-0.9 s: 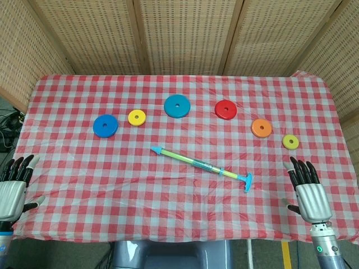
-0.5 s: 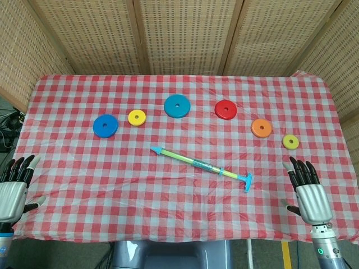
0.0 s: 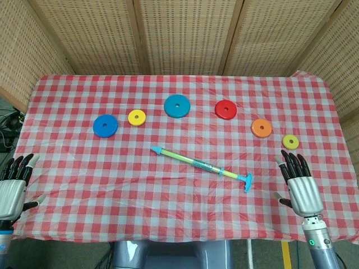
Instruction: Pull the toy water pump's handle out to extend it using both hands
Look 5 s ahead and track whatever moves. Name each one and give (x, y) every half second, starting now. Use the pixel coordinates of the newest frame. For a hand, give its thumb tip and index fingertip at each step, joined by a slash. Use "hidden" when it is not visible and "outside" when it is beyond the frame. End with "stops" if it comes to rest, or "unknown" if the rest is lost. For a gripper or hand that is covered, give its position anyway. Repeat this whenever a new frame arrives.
green and blue toy water pump: (202, 165) (202, 165) (202, 165) (202, 165) (202, 165) (201, 167) (198, 164) (200, 155) (198, 149) (191, 148) (184, 146)
left robot hand: (45, 196)/(38, 155) (45, 194)/(39, 153) (46, 193)/(41, 153) (47, 193)/(42, 153) (48, 193)/(43, 153) (49, 193)/(44, 154) (52, 190)/(47, 149) (64, 180)/(62, 139) (80, 173)/(79, 132) (104, 158)/(107, 134) (128, 155)/(131, 138)
right robot hand: (274, 193)/(275, 157) (250, 179)/(248, 161) (239, 178)/(239, 166) (239, 182)/(239, 169) (241, 182)/(241, 172) (242, 178)/(242, 170) (241, 168)/(241, 160) (243, 153)/(242, 145) (244, 146)/(243, 138) (237, 146)/(236, 138) (231, 144)/(230, 137)

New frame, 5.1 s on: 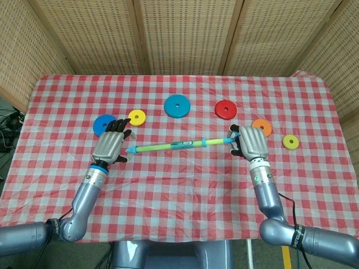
green and blue toy water pump: (182, 145) (182, 147) (183, 148) (183, 148) (183, 147) (183, 146) (181, 145) (183, 145) (183, 151) (182, 159) (182, 160)
left robot hand: (132, 155)/(135, 138) (136, 156)/(139, 141) (140, 158)/(142, 144) (141, 157)/(143, 147) (137, 156)/(140, 147) (125, 156)/(126, 147) (113, 157)/(115, 149) (110, 157)/(111, 148) (111, 159)/(113, 145) (113, 163)/(115, 138) (95, 173)/(97, 138)
right robot hand: (229, 144)/(229, 137) (229, 145)/(228, 138) (229, 146)/(228, 139) (230, 147)/(229, 140) (233, 145)/(233, 139) (244, 143)/(243, 136) (254, 141)/(254, 134) (260, 141)/(260, 134) (263, 146)/(264, 135) (263, 156)/(266, 133) (271, 169)/(275, 134)

